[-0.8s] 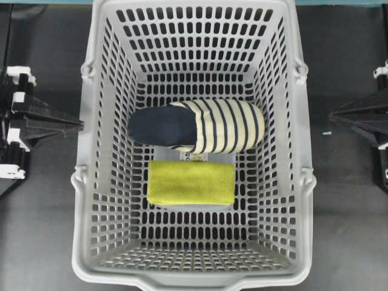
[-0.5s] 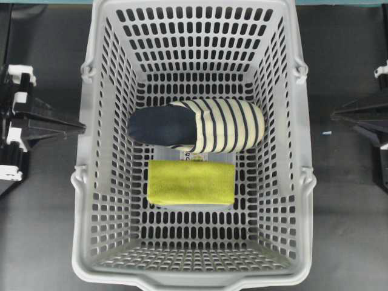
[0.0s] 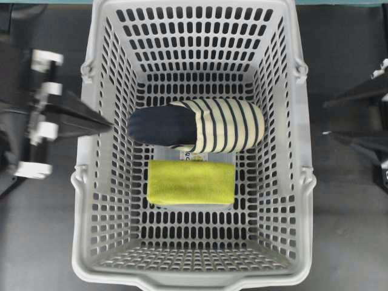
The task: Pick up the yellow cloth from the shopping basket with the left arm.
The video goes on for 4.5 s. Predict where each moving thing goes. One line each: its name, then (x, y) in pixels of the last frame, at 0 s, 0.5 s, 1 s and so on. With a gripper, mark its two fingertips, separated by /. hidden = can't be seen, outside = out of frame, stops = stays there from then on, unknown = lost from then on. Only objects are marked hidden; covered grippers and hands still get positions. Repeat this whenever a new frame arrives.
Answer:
yellow cloth: (191, 182) (191, 182) (191, 182) (191, 183) (193, 180) (204, 159) (197, 135) (195, 137) stops
robot's left gripper: (121, 120)/(120, 128) (195, 131)/(188, 183) (216, 160)/(209, 204) (197, 164)/(191, 202) (194, 175)/(192, 187) (220, 151)/(218, 167) (205, 125)/(203, 143) (207, 130)/(205, 148) stops
robot's right gripper: (340, 156)/(336, 114) (342, 159)/(337, 107) (344, 156)/(339, 103) (344, 156)/(339, 103) (344, 155)/(340, 103) (345, 155)/(341, 102) (346, 155)/(341, 102) (348, 154)/(344, 101) stops

